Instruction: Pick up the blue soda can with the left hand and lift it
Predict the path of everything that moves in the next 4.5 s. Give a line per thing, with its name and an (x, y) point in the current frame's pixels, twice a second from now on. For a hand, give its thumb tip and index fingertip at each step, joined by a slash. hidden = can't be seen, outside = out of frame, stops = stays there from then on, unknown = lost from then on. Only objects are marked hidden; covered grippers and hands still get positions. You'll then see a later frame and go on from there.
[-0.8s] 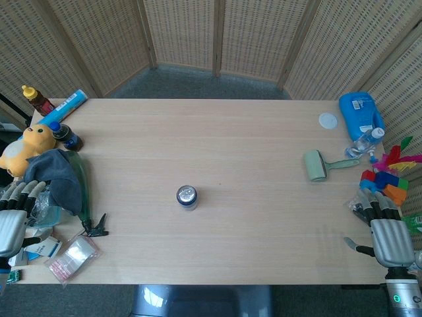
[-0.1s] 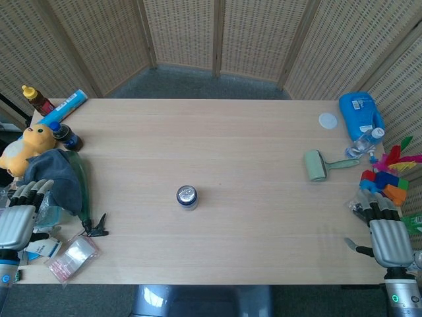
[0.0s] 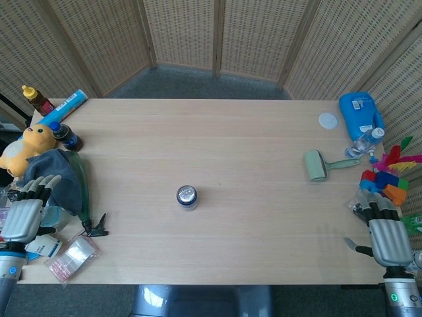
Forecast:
blue soda can: (187, 197) (187, 197) (187, 197) (187, 197) (187, 197) (188, 196) (186, 191) (185, 184) (189, 173) (198, 153)
left hand: (68, 223)/(61, 176) (104, 207)/(101, 164) (141, 210)/(144, 169) (163, 210)/(167, 169) (179, 210)/(184, 170) (191, 207)/(196, 167) (194, 201)/(196, 173) (194, 193)/(195, 174) (200, 182)/(200, 162) (211, 163)/(211, 142)

